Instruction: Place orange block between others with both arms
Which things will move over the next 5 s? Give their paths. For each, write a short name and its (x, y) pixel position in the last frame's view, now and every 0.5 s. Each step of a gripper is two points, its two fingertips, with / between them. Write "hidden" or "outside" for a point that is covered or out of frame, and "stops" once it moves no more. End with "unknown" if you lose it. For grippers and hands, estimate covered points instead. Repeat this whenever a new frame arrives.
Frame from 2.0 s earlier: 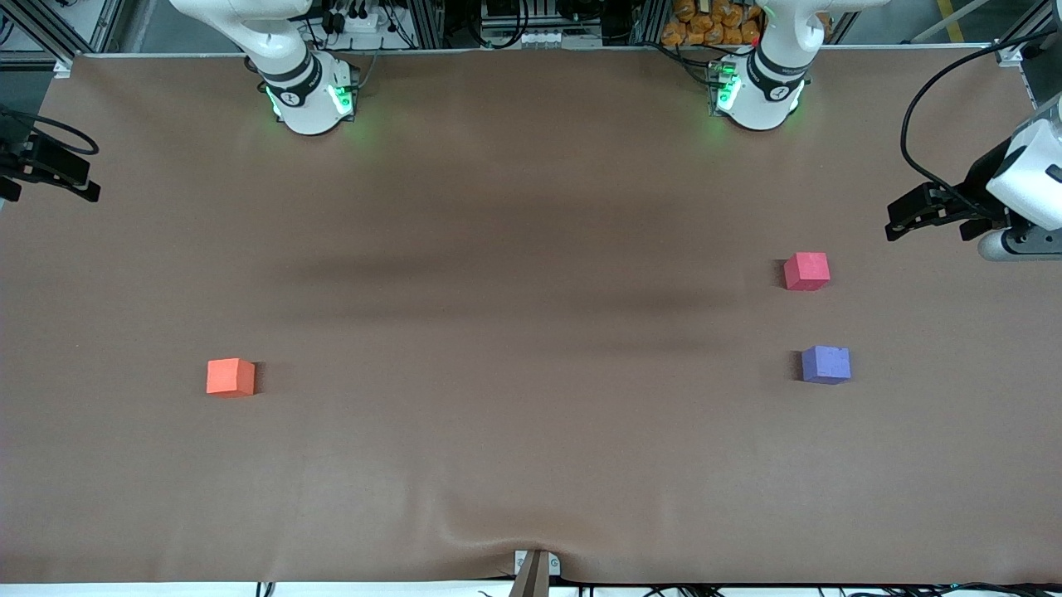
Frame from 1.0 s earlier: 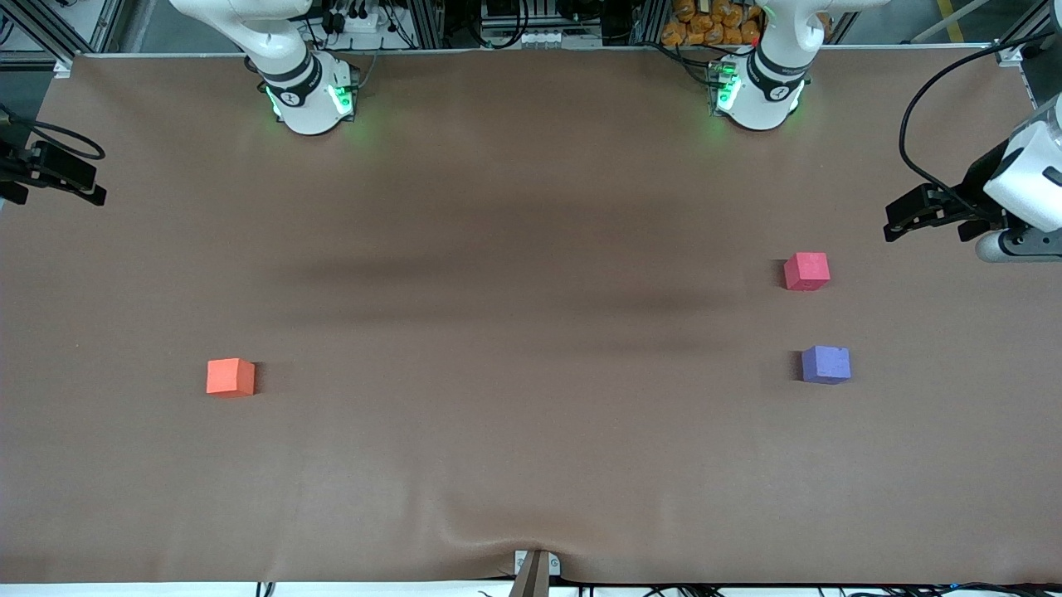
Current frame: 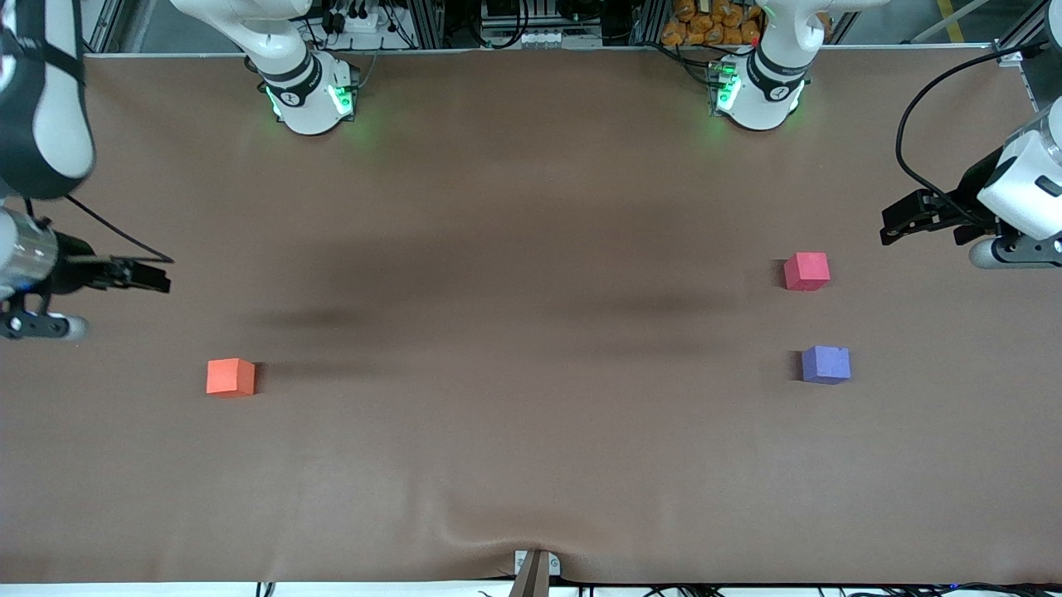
orange block: (231, 378) (231, 378) (231, 378) (231, 378) (231, 378) (231, 378) (231, 378) (231, 378) (228, 380) (236, 382) (293, 382)
robot's right gripper: (108, 283)/(165, 286) (173, 338)/(224, 338) (191, 357)/(239, 354) (193, 360)/(241, 357) (193, 362)/(241, 359) (204, 378)/(250, 375) (198, 385)/(244, 376) (204, 381)/(248, 372) (215, 379)/(241, 373) (211, 382)/(237, 374) (277, 382)/(302, 370)

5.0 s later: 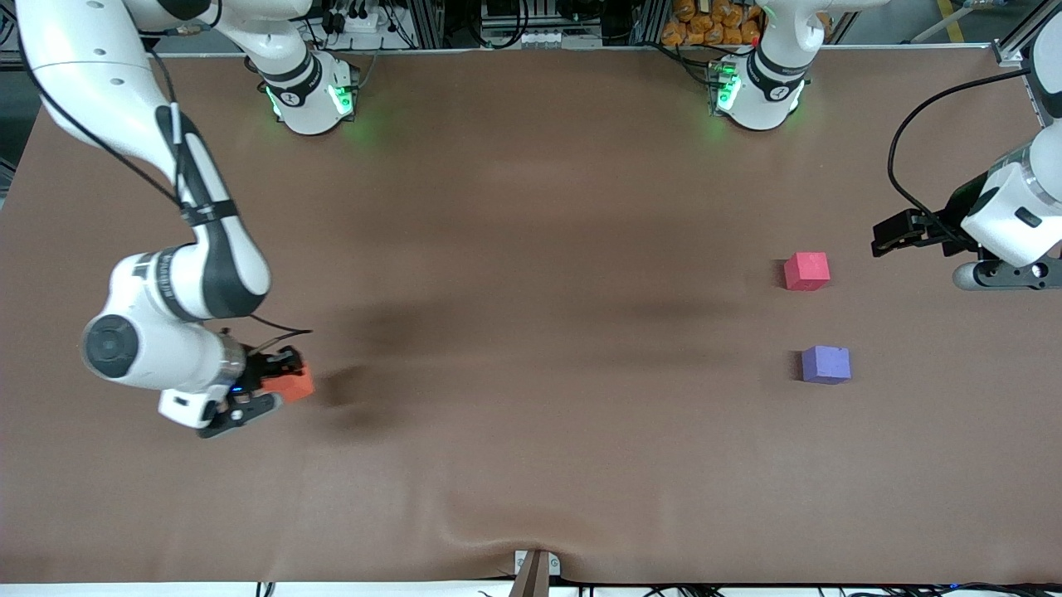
orange block: (289, 383) (402, 353) (471, 327) (529, 300) (551, 290) stops
robot's left gripper: (877, 251)/(941, 250) (869, 256)/(932, 255) (860, 262)/(922, 261) (852, 271)/(913, 270) (836, 276)/(896, 276) (835, 280)/(895, 280) (825, 287)/(884, 289) (763, 291)/(821, 294) (627, 299)/(681, 299) (548, 310)/(597, 311) (512, 297)/(557, 299)
robot's right gripper: (273, 382)/(299, 371) (399, 350)/(426, 342) (453, 320)/(479, 318) (525, 292)/(549, 293) (538, 287)/(563, 288) (527, 288)/(569, 290) (511, 306)/(556, 310) (374, 339)/(425, 343) (198, 340)/(257, 337) (74, 282)/(141, 276) (28, 225)/(97, 222)

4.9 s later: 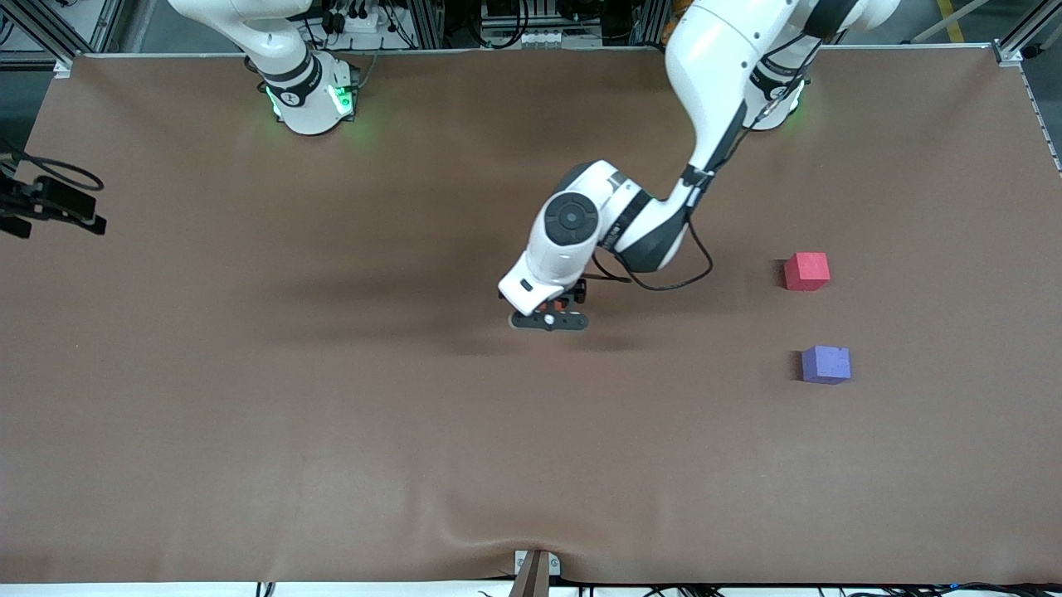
orange block: (551, 290) (551, 290) (551, 290) (551, 290) (556, 292) (585, 302) (701, 338) (807, 329) (817, 309) (834, 304) (828, 310)
robot's left gripper: (515, 300)/(560, 302) (516, 297)/(561, 302) (523, 291)/(566, 296) (527, 287)/(569, 292) (538, 289)/(562, 292) (565, 303)/(590, 303) (696, 345)/(722, 342) (801, 334)/(826, 329) (812, 311)/(835, 308) (828, 305)/(851, 303) (818, 314)/(841, 312)
robot's right gripper: (32, 231)/(101, 228) (27, 215)/(95, 216) (28, 215)/(96, 216) (31, 216)/(100, 216) (36, 217)/(105, 216) (41, 217)/(110, 216) (43, 219)/(111, 218) (48, 220)/(116, 218) (44, 217)/(113, 217) (5, 183)/(75, 186) (5, 180)/(75, 184)

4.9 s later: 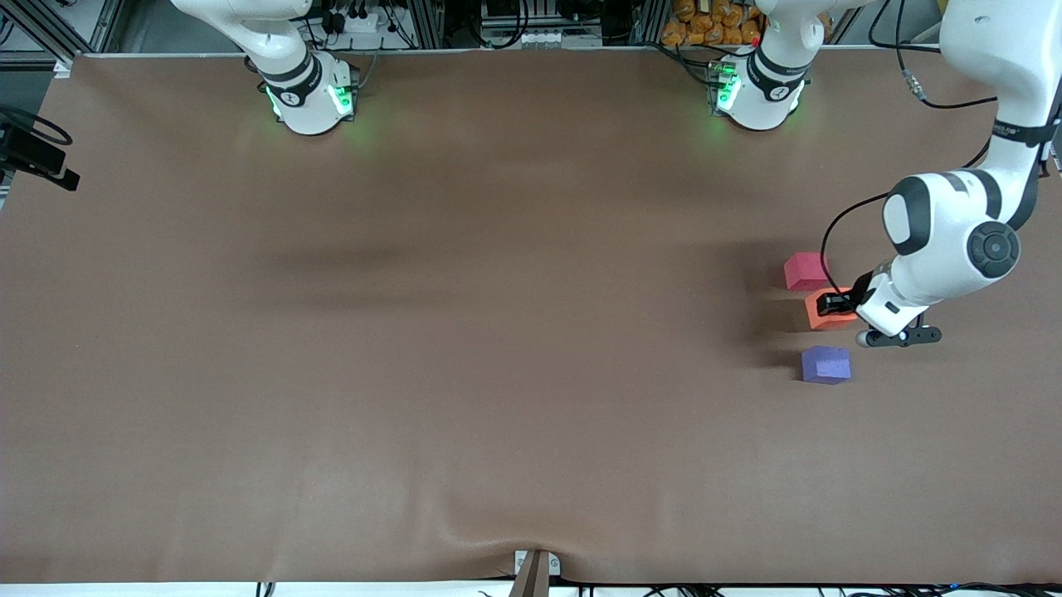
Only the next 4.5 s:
robot's left gripper: (821, 311)/(844, 310) (811, 319)/(833, 317) (806, 322)/(834, 320) (818, 328)/(863, 325) (845, 341)/(897, 340) (876, 332)/(937, 334) (910, 273)/(983, 274) (927, 196)/(1004, 194) (937, 213)/(1014, 209) (931, 209)/(1007, 205)

